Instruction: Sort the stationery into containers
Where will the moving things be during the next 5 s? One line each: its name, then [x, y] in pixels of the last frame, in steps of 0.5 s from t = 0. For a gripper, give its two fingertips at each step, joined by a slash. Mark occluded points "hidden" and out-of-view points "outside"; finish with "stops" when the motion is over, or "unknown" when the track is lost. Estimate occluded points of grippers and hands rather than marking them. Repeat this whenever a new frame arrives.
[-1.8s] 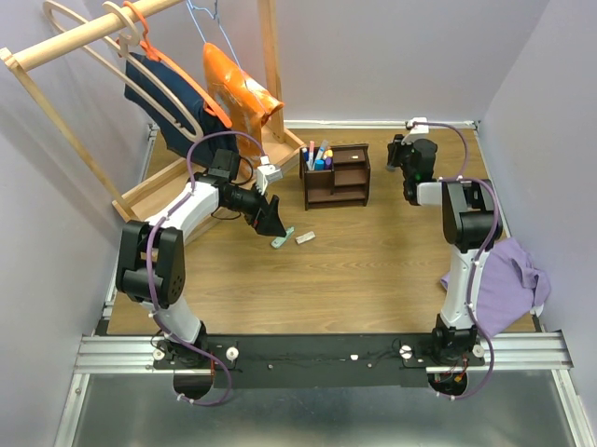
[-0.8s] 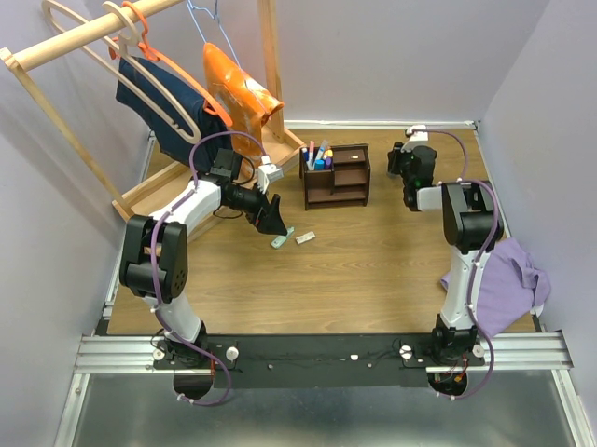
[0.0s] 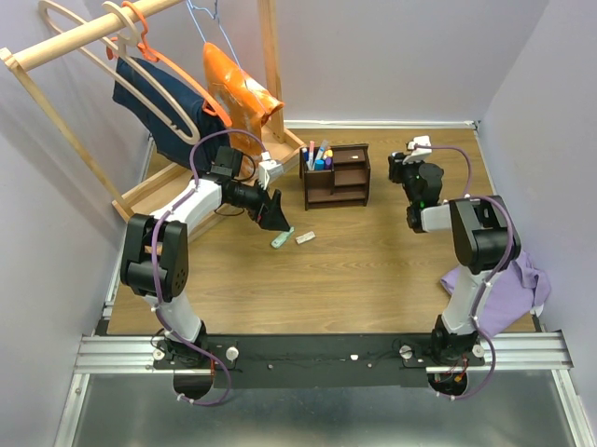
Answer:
blue glue stick: [394, 161] [379, 155] [356, 150] [347, 160] [344, 168] [338, 172] [337, 174] [337, 187] [337, 199] [340, 201] [341, 202]
robot's left gripper: [280, 215]/[291, 228] [314, 179]/[323, 192] [331, 163]/[333, 183] [343, 172]/[343, 193] [347, 178]/[348, 197] [348, 181]/[348, 193] [347, 183]/[347, 191] [345, 198]/[345, 206] [339, 209]/[339, 218] [343, 209]/[342, 218] [347, 212]/[346, 220]
robot's right gripper: [390, 156]/[399, 155] [375, 143]/[383, 138] [351, 145]/[356, 139] [341, 157]/[345, 150] [339, 166]/[342, 159] [333, 170]/[336, 163] [332, 171]/[336, 162] [337, 156]/[343, 142] [346, 191]/[349, 172] [346, 198]/[346, 177] [342, 202]/[342, 187]

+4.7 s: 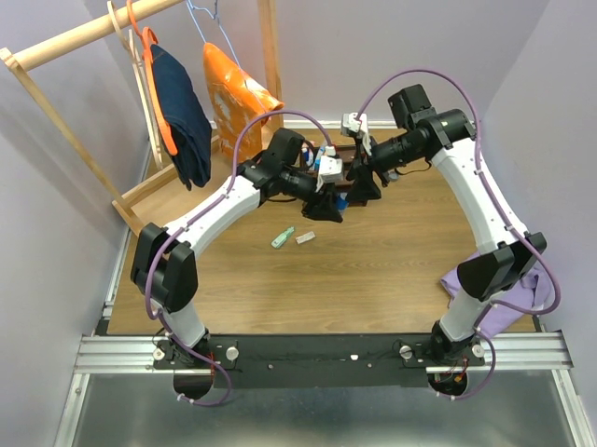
blue glue stick: [340, 201] [341, 202] [342, 203] [343, 203] [343, 202] [360, 197] [400, 176] [402, 169] [396, 169] stops
robot's left gripper: [344, 211]/[344, 219] [347, 210]/[347, 219] [347, 211]/[346, 220] [346, 212]/[346, 221] [346, 210]/[346, 219] [327, 200]/[332, 227] [311, 204]/[319, 233] [310, 204]/[318, 232] stops
robot's right gripper: [345, 200]/[345, 180] [341, 202]/[341, 190] [341, 204]/[341, 195] [341, 205]/[341, 197] [343, 204]/[344, 196] [356, 199]/[358, 191] [405, 165]/[409, 159] [397, 164]/[402, 159] [392, 161]/[397, 157] stops

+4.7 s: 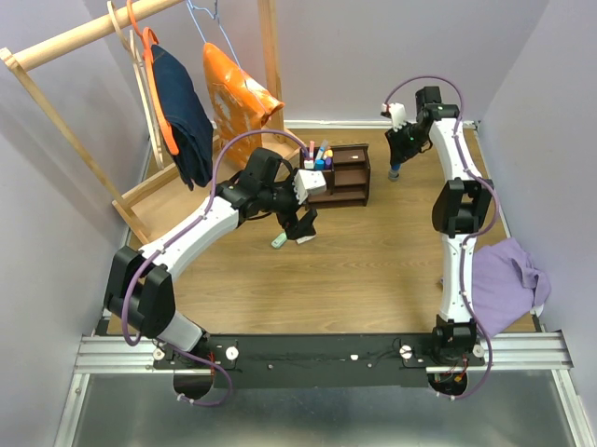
blue glue stick: [395, 170] [395, 170] [395, 170] [397, 173] [398, 175] [399, 175] [386, 171] [362, 166] [356, 168] stops
small grey cap: [393, 175] [393, 175] [393, 176] [395, 178] [396, 181] [398, 180] [384, 176] [361, 170] [355, 172] stops
robot's left gripper: [307, 206]/[316, 232] [306, 206]/[316, 232] [306, 206]/[316, 232] [307, 205]/[317, 231] [307, 206]/[317, 232] [307, 208]/[316, 234] [303, 210]/[311, 237] [298, 208]/[308, 236] [294, 210]/[304, 237] stops
robot's right gripper: [390, 164]/[395, 160] [390, 164]/[395, 160] [391, 165]/[396, 161] [394, 170]/[399, 166] [394, 175]/[399, 171] [393, 175]/[398, 171] [391, 140]/[397, 134] [353, 158]/[358, 151] [351, 166]/[355, 160] [350, 168]/[354, 162] [348, 170]/[357, 158]

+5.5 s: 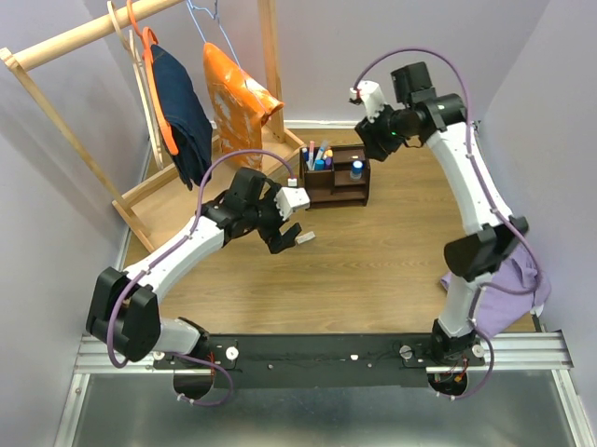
white eraser: [305, 237] [305, 237] [305, 237] [305, 238] [305, 238] [312, 240] [343, 211] [362, 201] [360, 196] [359, 192] [359, 191]
robot's left gripper: [284, 217]/[295, 244] [276, 227]/[287, 254] [253, 227]/[268, 253] [248, 230]/[264, 255] [249, 227]/[266, 252] [250, 225]/[267, 250] [254, 219]/[271, 243] stops
robot's right gripper: [365, 157]/[376, 143] [348, 236]/[346, 219] [324, 248]/[316, 234] [311, 240]/[305, 230] [313, 240]/[309, 234] [318, 247]/[318, 243] [352, 218]/[355, 216] [366, 212]/[370, 211] [364, 204]/[368, 203] [360, 196]/[364, 195] [358, 195]/[367, 194]

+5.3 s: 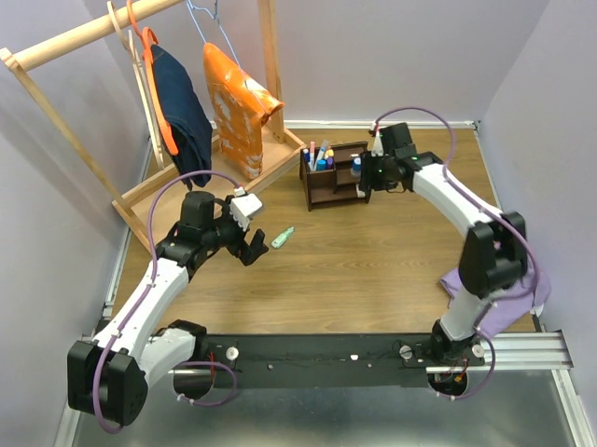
green highlighter: [282, 237] hidden hidden hidden hidden hidden [305, 257] [305, 260] [306, 263] stops
robot's left gripper: [250, 224]/[268, 247] [258, 234]/[276, 255] [264, 229]/[282, 247] [277, 240]/[286, 249] [294, 252]/[298, 262] [295, 267]/[295, 279] [263, 255]/[270, 268] [259, 254]/[269, 266] [257, 252]/[269, 266] stops
robot's right gripper: [359, 189]/[372, 187] [362, 218]/[374, 214] [365, 211]/[376, 207] [369, 217]/[377, 212] [360, 250]/[362, 241] [330, 268]/[328, 259] [314, 252]/[311, 242] [312, 249]/[305, 240] [321, 254]/[313, 246] [325, 261]/[316, 251] [317, 268]/[309, 259]

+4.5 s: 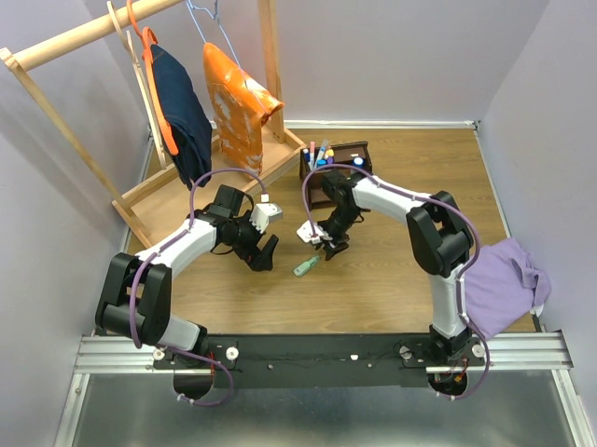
green highlighter: [306, 265] [305, 267] [306, 270] [310, 244] hidden hidden hidden hidden hidden hidden [344, 192]
robot's left gripper: [257, 249]/[272, 267] [257, 248]/[272, 266] [256, 247]/[272, 265] [250, 237]/[268, 252] [244, 213]/[264, 227] [244, 216]/[264, 229] [244, 218]/[264, 231] [244, 221]/[264, 234] stops
robot's right gripper: [325, 261]/[316, 251] [317, 268]/[309, 259] [314, 266]/[311, 262] [317, 251]/[317, 245] [345, 220]/[351, 218] [356, 206]/[362, 205] [351, 203]/[356, 203] [344, 195]/[349, 194] [340, 192]/[351, 191] [340, 197]/[360, 194] [360, 224]/[390, 218]

